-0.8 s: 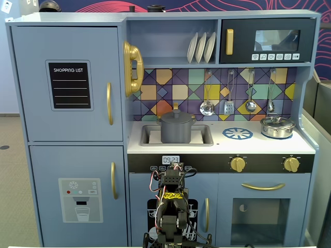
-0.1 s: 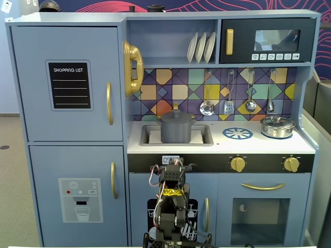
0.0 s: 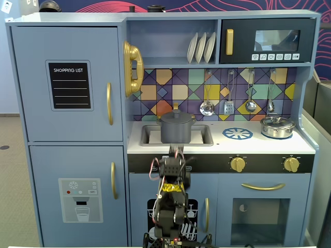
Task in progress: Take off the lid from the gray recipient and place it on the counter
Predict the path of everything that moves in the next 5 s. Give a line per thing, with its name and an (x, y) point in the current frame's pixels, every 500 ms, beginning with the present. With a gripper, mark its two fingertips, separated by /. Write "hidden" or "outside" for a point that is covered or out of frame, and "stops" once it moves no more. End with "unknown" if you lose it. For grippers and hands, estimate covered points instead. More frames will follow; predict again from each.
gray pot lid: (176, 117) (176, 117) (176, 117) (176, 117) (176, 117) (176, 117) (176, 117) (184, 118) (202, 120) (220, 123) (232, 132)
black robot gripper: (174, 160)/(178, 160) (171, 121)/(175, 121) (171, 117)/(179, 117) (173, 113)/(184, 114) (173, 113)/(183, 113) (173, 112)/(181, 113) (173, 112)/(180, 112) (180, 113)/(186, 113) (199, 115)/(205, 116) (217, 117)/(223, 118) (229, 127)/(235, 128)

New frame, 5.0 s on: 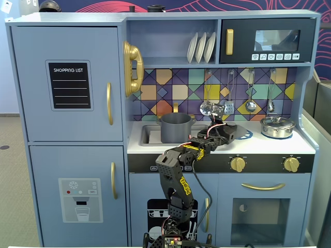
gray pot lid: (232, 132) (232, 139) stops
black robot gripper: (229, 127)/(235, 128) (229, 133)/(235, 134) (229, 134)/(236, 136) (229, 134)/(242, 137) (222, 124)/(234, 125) (201, 121)/(212, 122) (178, 143)/(184, 144) (172, 166)/(176, 166) (173, 175)/(176, 175) (173, 177)/(177, 177) (174, 179)/(177, 179)

